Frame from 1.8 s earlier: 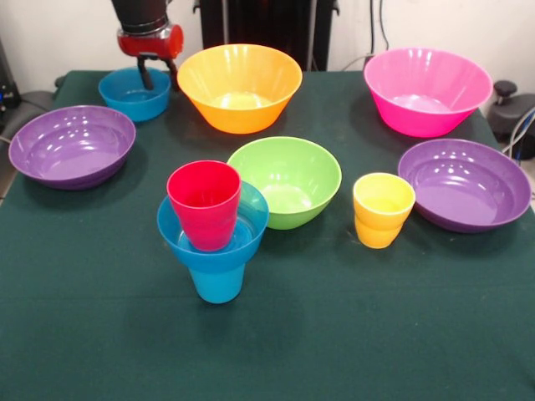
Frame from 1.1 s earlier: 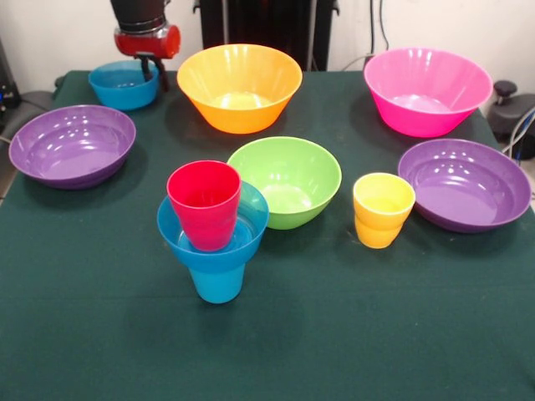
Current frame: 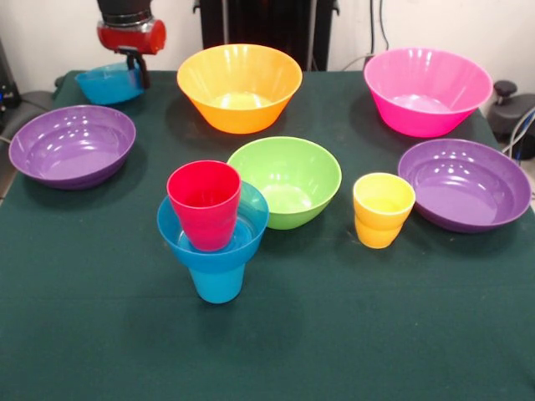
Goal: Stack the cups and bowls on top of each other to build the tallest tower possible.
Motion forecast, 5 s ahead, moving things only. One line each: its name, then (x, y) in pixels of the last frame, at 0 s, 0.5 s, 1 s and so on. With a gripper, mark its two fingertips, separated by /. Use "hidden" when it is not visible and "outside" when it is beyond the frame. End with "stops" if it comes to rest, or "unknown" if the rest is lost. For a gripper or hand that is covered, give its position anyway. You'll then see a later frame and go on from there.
translucent blue bowl: (110, 83) (107, 68) (126, 63) (135, 69) (127, 92) (138, 122) (147, 124) (132, 107) (117, 92) (115, 76) (130, 87)
robot gripper: (136, 84)/(147, 88) (135, 72)/(146, 75) (157, 67)/(169, 70) (169, 74)/(181, 78) (162, 98)/(176, 101) (172, 130)/(186, 134) (180, 131)/(194, 136) (165, 117)/(180, 123) (151, 104)/(166, 112) (150, 91)/(166, 98) (165, 101)/(181, 109)

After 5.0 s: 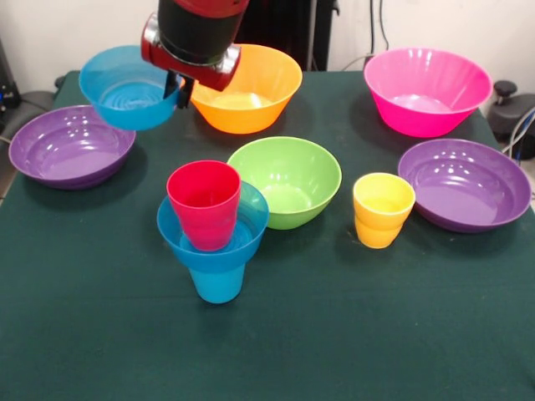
translucent blue bowl: (130, 87) (124, 123) (125, 134) (134, 129) (134, 119) (129, 99) (122, 88) (125, 93) (135, 106) (152, 123) (168, 142)
robot gripper: (165, 101)/(181, 109) (160, 136)/(176, 143) (162, 149)/(180, 156) (171, 145)/(189, 152) (172, 136)/(191, 143) (169, 118)/(188, 124) (165, 108)/(186, 116) (170, 113)/(191, 120) (180, 124)/(202, 131) (195, 140)/(217, 147) (210, 159)/(232, 166)

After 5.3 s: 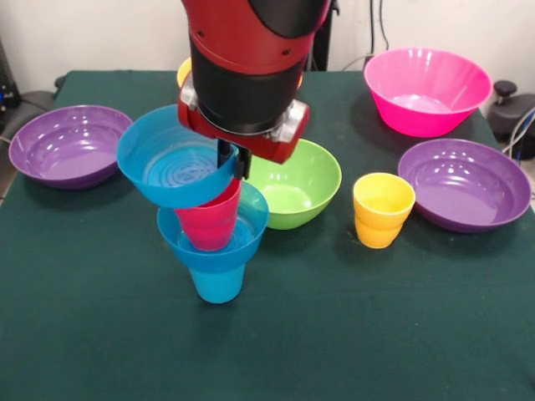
translucent blue bowl: (177, 155) (173, 164) (173, 165) (192, 156) (208, 145) (197, 140) (180, 141) (196, 149) (204, 154) (203, 150) (202, 145)
robot gripper: (219, 171)/(241, 179) (216, 180)/(239, 188) (216, 181)/(239, 190) (234, 173)/(258, 181) (250, 162)/(273, 171) (239, 159)/(262, 168) (222, 161)/(246, 170) (235, 169)/(259, 179) (242, 174)/(265, 184) (238, 170)/(261, 180) (237, 166)/(259, 175)

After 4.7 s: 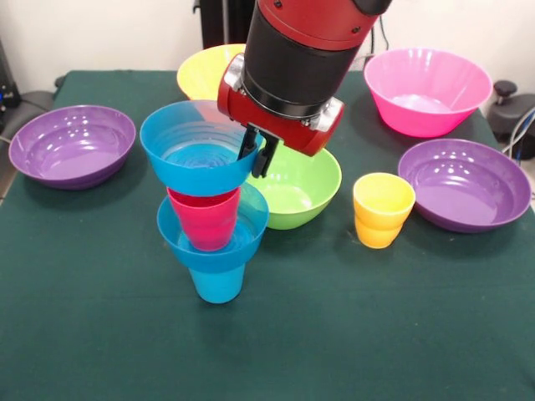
translucent blue bowl: (201, 147) (202, 144) (207, 150) (209, 159) (209, 163) stops
robot gripper: (236, 167)/(258, 177) (237, 165)/(259, 174) (242, 169)/(264, 179) (244, 179)/(266, 189) (244, 183)/(267, 193) (244, 184)/(267, 194) (244, 184)/(267, 194) (244, 186)/(267, 196) stops

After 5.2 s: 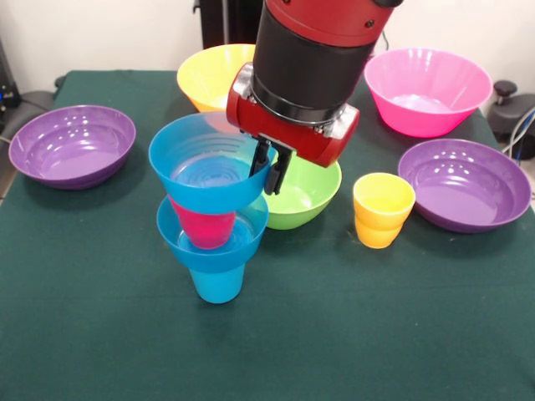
translucent blue bowl: (212, 161) (208, 152) (207, 151) (207, 151) (206, 151) (196, 150) (193, 149) (193, 153) (194, 159) (192, 161) (192, 162)
robot gripper: (248, 184)/(271, 195) (244, 174)/(267, 185) (242, 173)/(265, 183) (242, 172)/(264, 183) (240, 173)/(262, 184) (232, 171)/(254, 182) (227, 170)/(249, 182) (227, 175)/(249, 187) (227, 183)/(250, 194) stops

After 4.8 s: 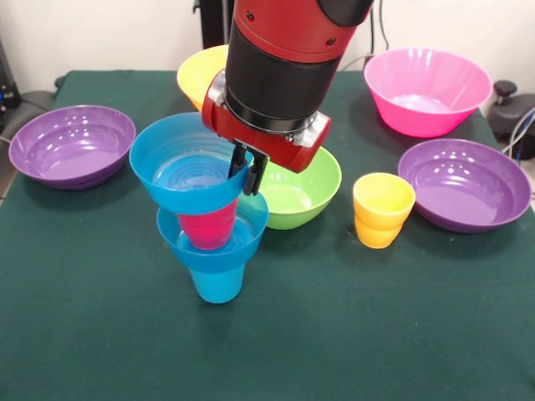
robot gripper: (227, 184)/(250, 195) (227, 184)/(250, 195) (227, 184)/(250, 195) (218, 178)/(265, 201) (217, 179)/(267, 203) (219, 174)/(269, 199) (224, 159)/(275, 185) (238, 115)/(290, 142) (247, 83)/(301, 109) (308, 58)/(365, 83) (377, 33)/(432, 58)

